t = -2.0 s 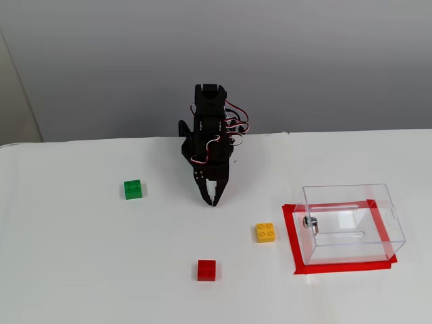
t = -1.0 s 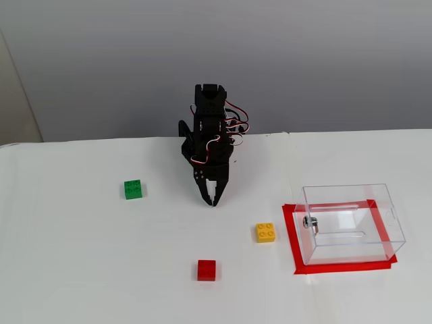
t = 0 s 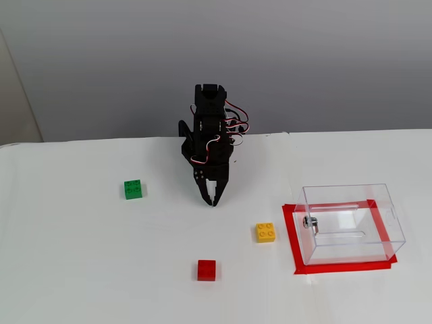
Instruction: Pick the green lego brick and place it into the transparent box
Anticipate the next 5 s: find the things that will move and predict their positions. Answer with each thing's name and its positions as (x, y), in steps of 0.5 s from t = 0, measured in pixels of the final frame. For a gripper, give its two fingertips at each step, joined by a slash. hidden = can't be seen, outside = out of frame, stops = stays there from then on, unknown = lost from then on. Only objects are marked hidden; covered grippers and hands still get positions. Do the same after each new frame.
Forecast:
black robot gripper: (211, 205)/(215, 205) (211, 205)/(215, 205) (211, 207)/(215, 208) (202, 203)/(206, 205) (180, 196)/(183, 198) (164, 194)/(166, 195) (156, 193)/(158, 195) (145, 189)/(146, 191) (138, 185)/(139, 187) (134, 187)/(134, 189) (131, 188)/(133, 192)

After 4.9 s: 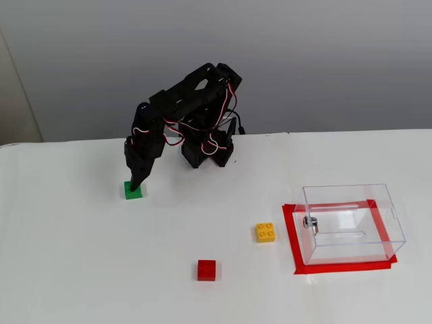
green lego brick: (133, 189) (133, 189) (133, 190) (133, 190) (133, 191) (125, 191) (126, 183) (164, 176) (212, 168) (257, 164) (295, 173)
black robot gripper: (131, 188)/(132, 191) (134, 186)/(139, 197) (134, 185)/(142, 201) (132, 186)/(139, 203) (129, 186)/(136, 201) (123, 185)/(129, 201) (122, 176)/(133, 194) (158, 173)/(173, 183) (203, 172)/(221, 172) (246, 173)/(266, 165) (285, 183)/(300, 171)

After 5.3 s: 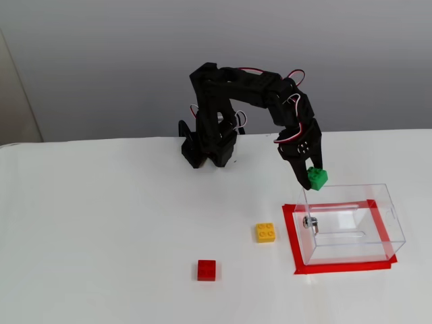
green lego brick: (317, 178) (325, 197) (332, 215) (342, 230) (360, 231) stops
black robot gripper: (308, 189)/(320, 174) (319, 198)/(332, 181) (330, 207)/(344, 187) (339, 215)/(354, 192) (336, 212)/(350, 191) (318, 196)/(327, 185) (266, 176)/(271, 175) (229, 167)/(233, 166) (220, 182)/(224, 181) (216, 203)/(220, 203) (212, 219)/(216, 220)

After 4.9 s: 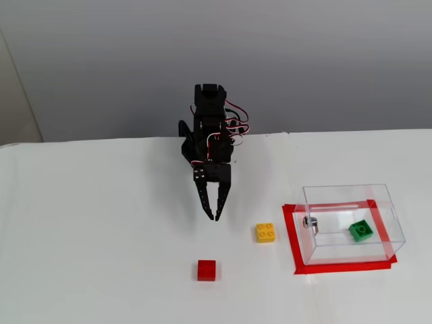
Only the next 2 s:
black robot gripper: (213, 219)/(217, 221) (212, 217)/(216, 218) (211, 214)/(215, 214) (211, 209)/(215, 210) (211, 205)/(215, 205)

